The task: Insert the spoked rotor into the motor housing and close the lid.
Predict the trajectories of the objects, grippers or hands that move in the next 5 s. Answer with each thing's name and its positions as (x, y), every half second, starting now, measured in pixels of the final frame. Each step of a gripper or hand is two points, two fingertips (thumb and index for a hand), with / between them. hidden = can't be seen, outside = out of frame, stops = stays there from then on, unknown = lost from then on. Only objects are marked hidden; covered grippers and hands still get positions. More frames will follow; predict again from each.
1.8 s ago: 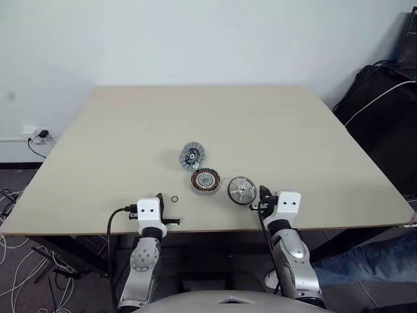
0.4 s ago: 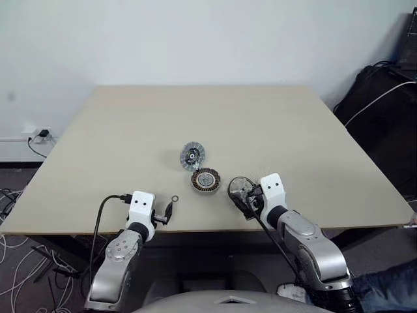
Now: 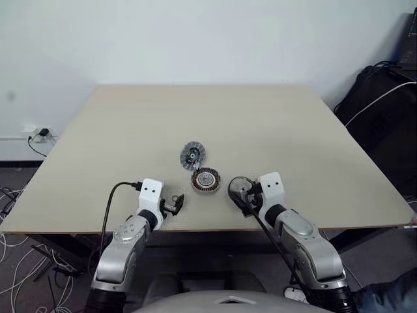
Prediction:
left gripper: (160, 190)/(183, 194) (171, 190)/(193, 195) (171, 195)/(192, 200) (171, 196)/(185, 198) (172, 197)/(179, 197) (182, 182)/(186, 184) (192, 177)/(197, 180) (179, 189)/(194, 192) (168, 194)/(188, 198) (170, 198)/(183, 201) (174, 198)/(180, 200)
human hand: (415, 220)/(412, 224) (388, 215)/(382, 211) (399, 217)/(395, 217) outside outside outside outside outside outside outside outside

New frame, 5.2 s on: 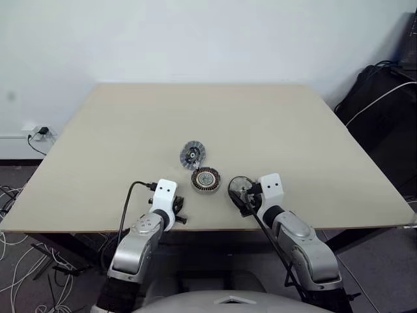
small dark ring washer: (176, 199) (207, 177) (207, 178) (206, 179) (205, 179) (205, 179) (204, 179) (203, 179) (200, 178) hidden hidden
left gripper: (175, 197)/(180, 198) (204, 175)/(208, 177) (204, 175)/(212, 180) (203, 175)/(216, 183) (187, 182)/(191, 183) (175, 191)/(179, 191) (177, 192)/(181, 193) (179, 192)/(182, 192) (180, 192)/(184, 192) stops
right gripper: (229, 192)/(231, 190) (228, 192)/(231, 190) (228, 191)/(231, 189) (228, 190)/(231, 188) (223, 186)/(225, 184) (208, 180)/(210, 177) (204, 179)/(207, 176) (202, 179)/(205, 177) (200, 178)/(202, 175) (197, 178)/(200, 176) (195, 176)/(198, 173)

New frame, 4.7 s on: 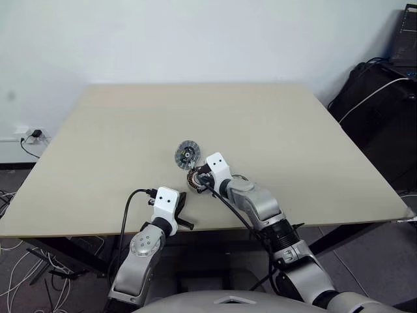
right gripper: (196, 178)/(199, 175) (195, 175)/(198, 172) (197, 174)/(199, 172) (203, 179)/(205, 176) (202, 179)/(204, 176) (197, 179)/(199, 176) (199, 169)/(201, 166) (199, 176)/(201, 174) (200, 174)/(202, 171) (198, 176)/(201, 173) (195, 179)/(198, 176)

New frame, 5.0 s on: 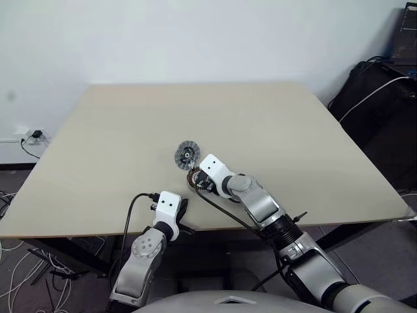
round gray motor lid: (187, 155) (187, 155) (187, 155) (187, 155) (187, 155) (187, 155) (187, 155) (190, 154) (195, 154) stops
right gripper: (195, 179)/(198, 176) (195, 177)/(197, 174) (194, 175)/(196, 171) (192, 173)/(195, 170) (193, 177)/(195, 174) (192, 176)/(195, 173) (192, 174)/(194, 171) (192, 172)/(194, 169) (193, 166)/(195, 163) (193, 170)/(196, 167) (193, 173)/(196, 170)

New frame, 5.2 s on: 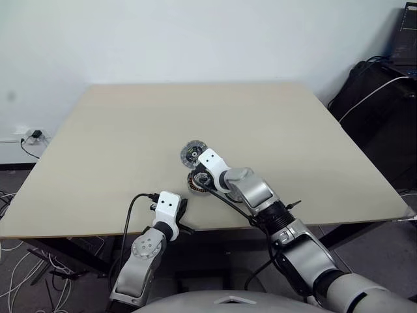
right gripper: (194, 174)/(196, 171) (193, 175)/(195, 172) (192, 175)/(195, 172) (194, 174)/(196, 171) (194, 178)/(196, 173) (193, 183)/(195, 177) (226, 177)/(229, 174) (245, 183)/(248, 181) (242, 190)/(244, 186) (242, 194)/(240, 186) (246, 198)/(244, 191)

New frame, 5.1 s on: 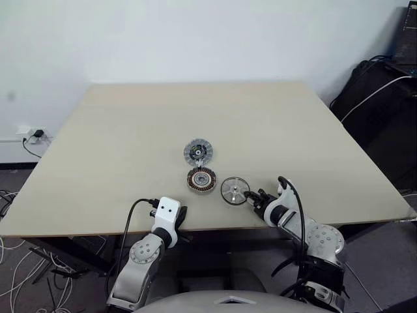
silver spoked rotor: (235, 190) (213, 175) (198, 170) (199, 175) (201, 177) stops
right gripper: (248, 199)/(245, 192) (226, 183)/(223, 176) (210, 175)/(204, 168) (211, 179)/(207, 173) (213, 183)/(211, 176) (218, 178)/(215, 171) (217, 175)/(216, 169) (198, 173)/(199, 169) (197, 181)/(198, 177) (203, 183)/(204, 178) (203, 183)/(203, 178)

